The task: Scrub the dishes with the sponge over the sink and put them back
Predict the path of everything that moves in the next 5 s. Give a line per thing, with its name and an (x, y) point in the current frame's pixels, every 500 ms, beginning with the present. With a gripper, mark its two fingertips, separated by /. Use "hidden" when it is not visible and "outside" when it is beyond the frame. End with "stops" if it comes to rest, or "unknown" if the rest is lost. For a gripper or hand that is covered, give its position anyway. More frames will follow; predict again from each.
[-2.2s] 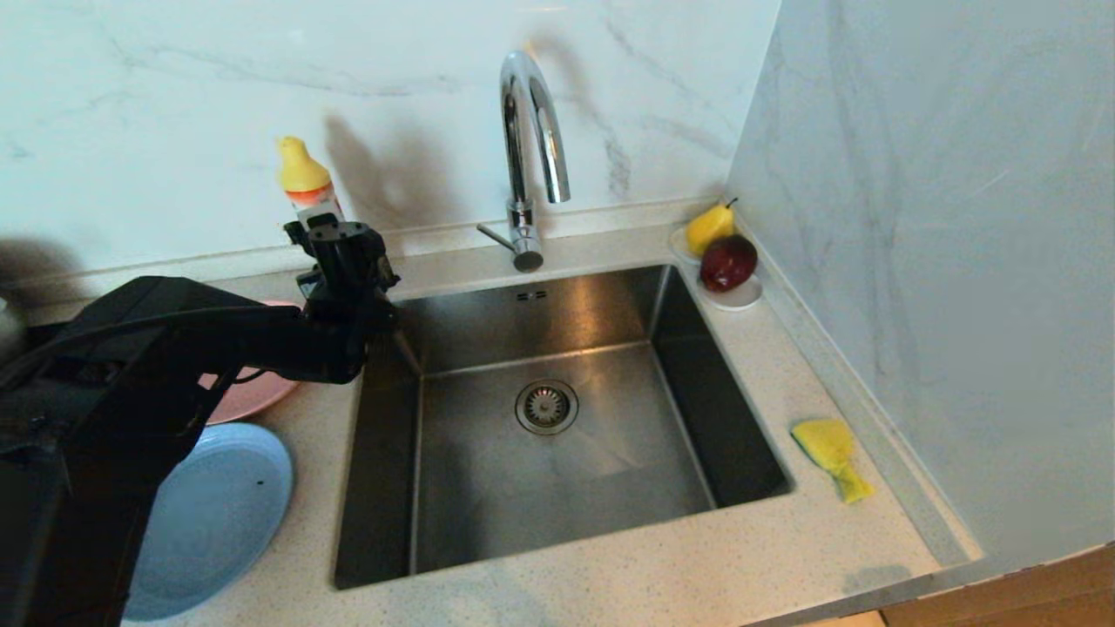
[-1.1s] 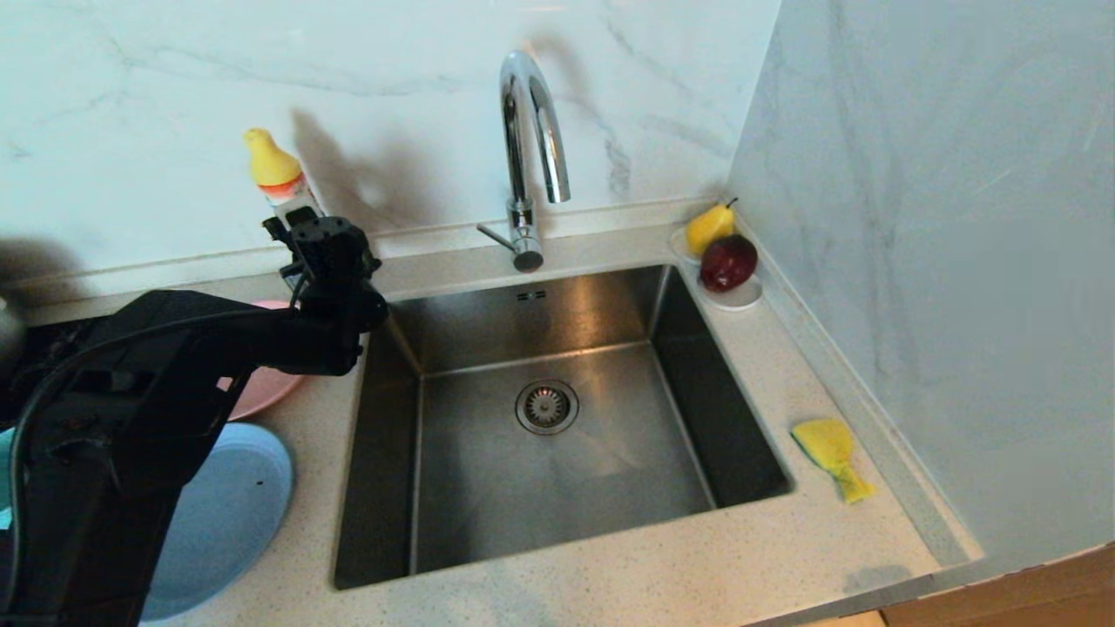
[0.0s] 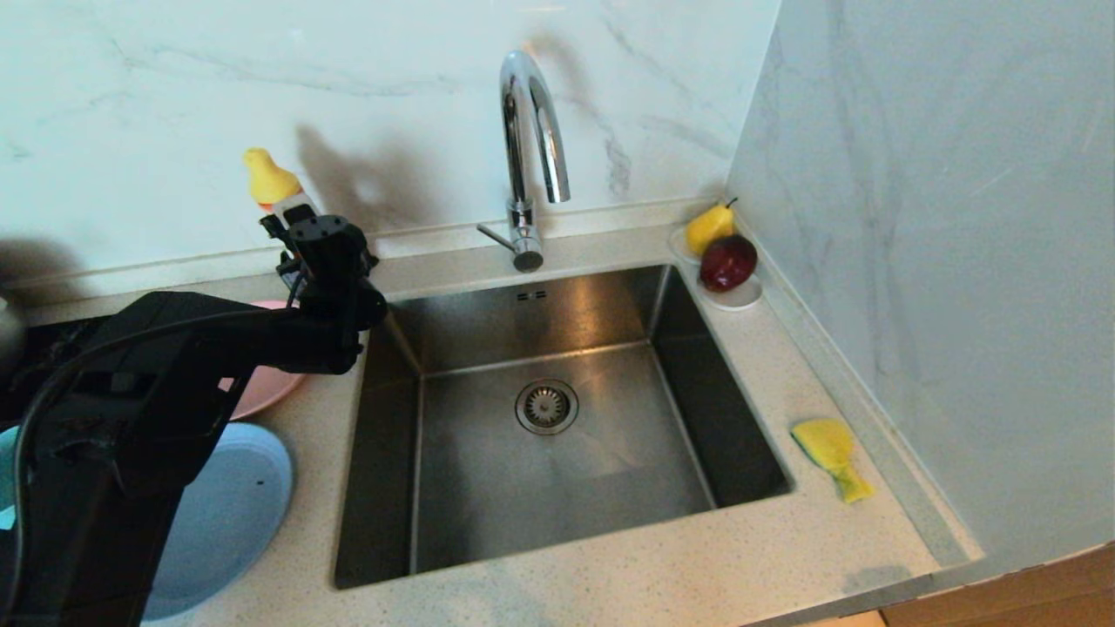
robot's left gripper: (285, 255)/(333, 235) (250, 220)/(316, 192) (171, 123)/(235, 99) (96, 12)/(97, 12) (68, 97)/(69, 96) (251, 236)/(252, 236) (361, 221)/(362, 221) (420, 207)/(421, 207) (442, 200)/(442, 200) (457, 209)/(458, 209) (472, 213)/(473, 213)

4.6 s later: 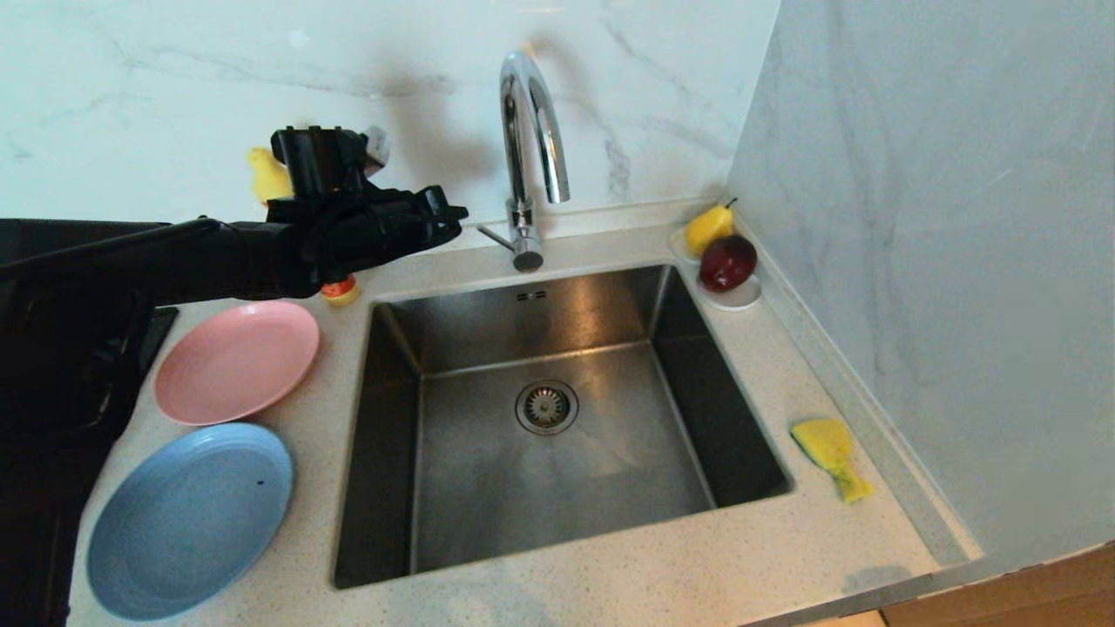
robot's left gripper: (460, 212)/(460, 211) (476, 216)/(476, 216) (478, 224)/(479, 224) (479, 228)/(480, 228) (477, 226)/(477, 225) (475, 219)/(476, 219) (478, 225)/(478, 225) (491, 232)/(492, 232) (490, 230)/(491, 230) (445, 167)/(445, 167) (313, 64)/(314, 64)

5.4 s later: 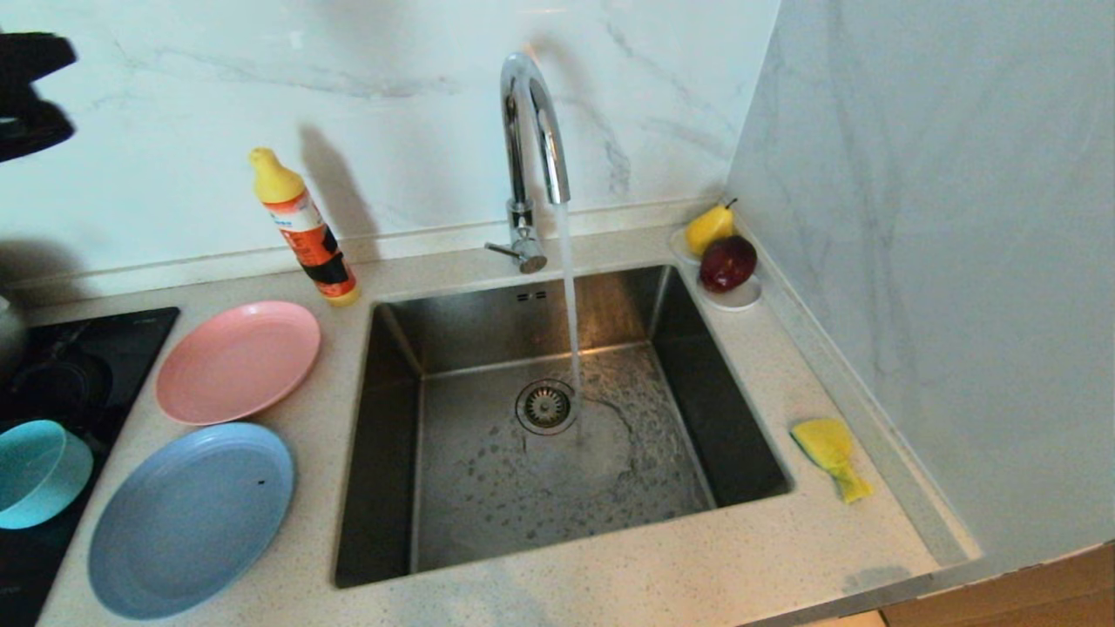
robot's left gripper: (60, 54)/(61, 54) outside outside outside stops

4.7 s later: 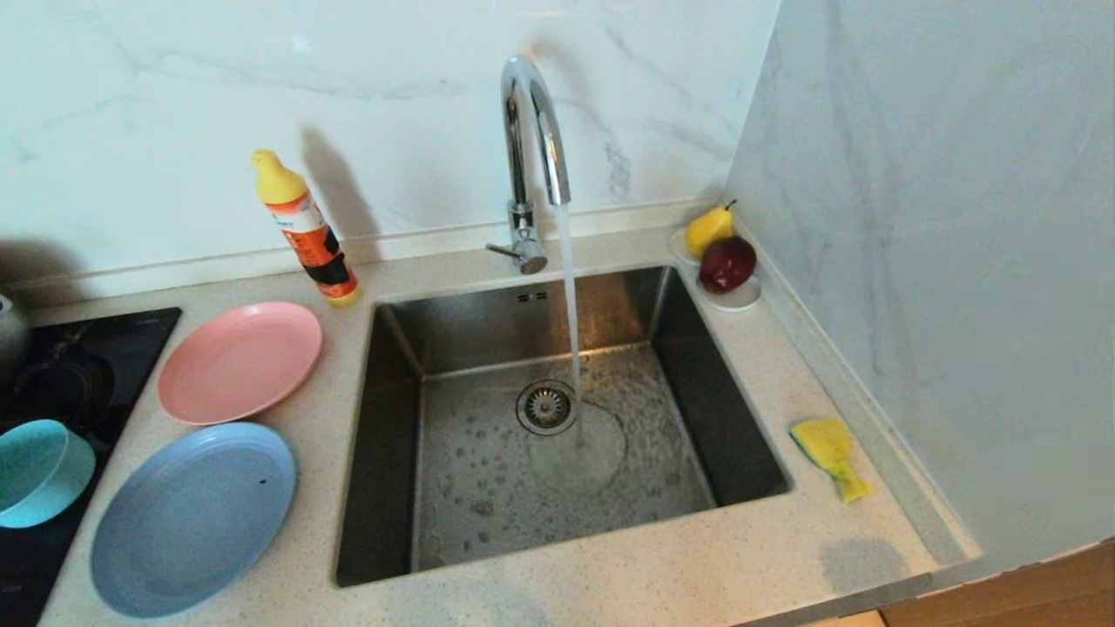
robot's right gripper: outside outside outside outside outside (1111, 379)/(1111, 378) (1010, 369)/(1011, 368) (993, 380)/(994, 379) (932, 373)/(934, 372) (896, 410)/(898, 409) (864, 477)/(893, 470)

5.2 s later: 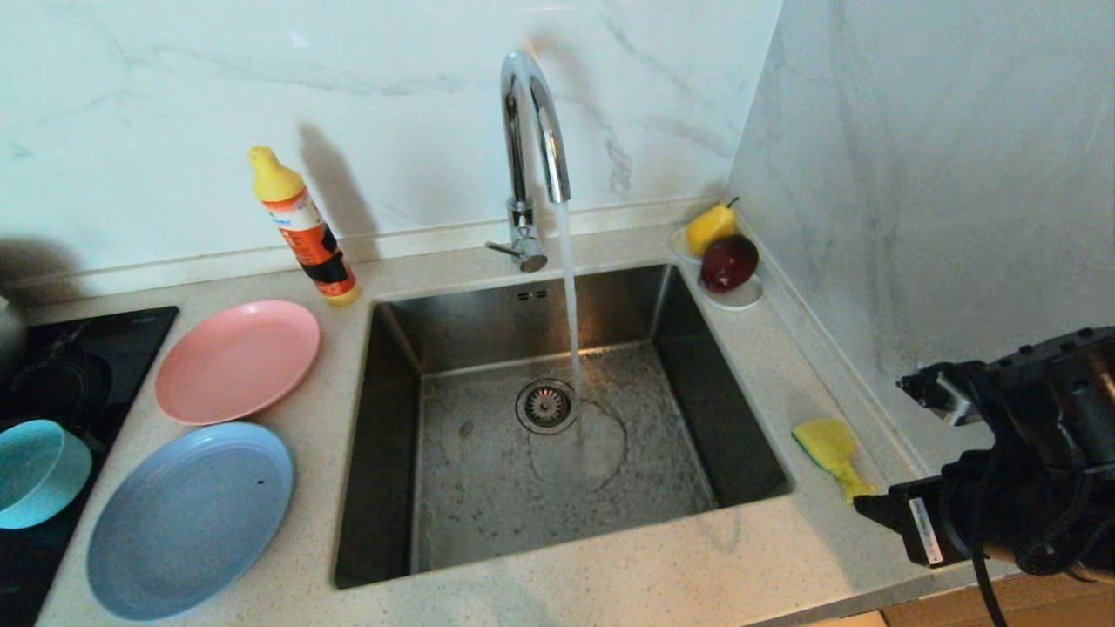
yellow and green sponge: (831, 456) (831, 456) (831, 456) (831, 456) (831, 456) (831, 456) (831, 456) (831, 456) (829, 451) (824, 436) (821, 431)
robot's right gripper: (852, 503)/(904, 492) (837, 545)/(919, 527) (808, 555)/(896, 539) (798, 548)/(886, 535) (795, 538)/(882, 526) (804, 535)/(877, 525) (838, 530)/(840, 529) (840, 520)/(842, 519) (810, 508)/(861, 500) (795, 484)/(864, 471) (793, 478)/(870, 463)

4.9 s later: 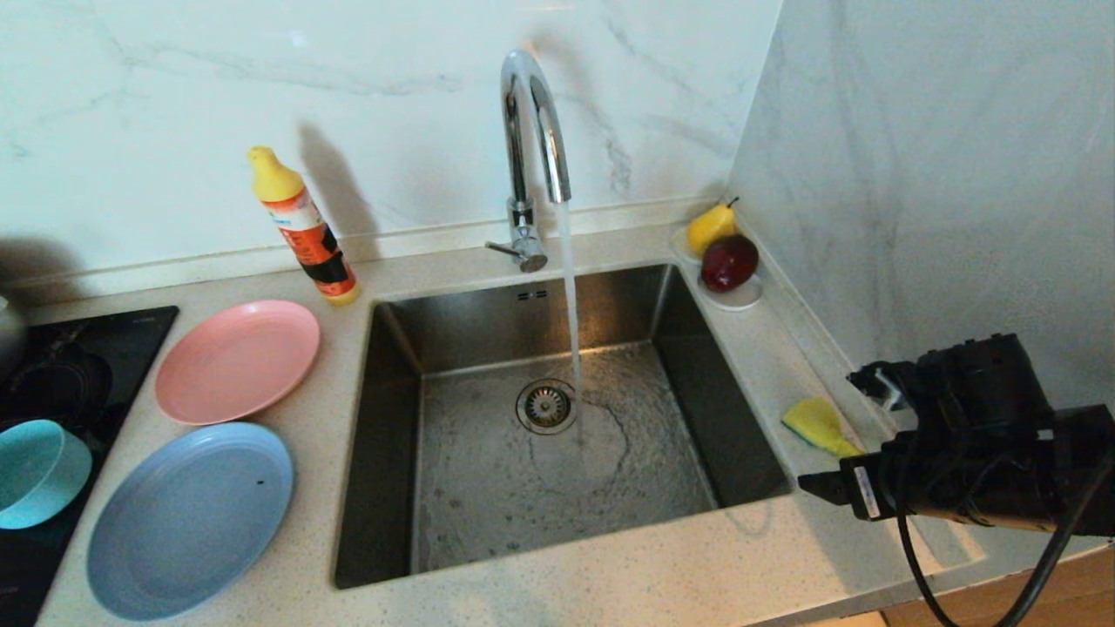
robot's right gripper: (796, 484)/(872, 469) (780, 471)/(856, 456) (774, 465)/(849, 449) (766, 474)/(840, 457) (761, 463)/(836, 451) (771, 458)/(847, 447) (775, 462)/(849, 450) (771, 463)/(845, 450) (768, 455)/(841, 443) (766, 456)/(839, 444) (780, 453)/(825, 446)

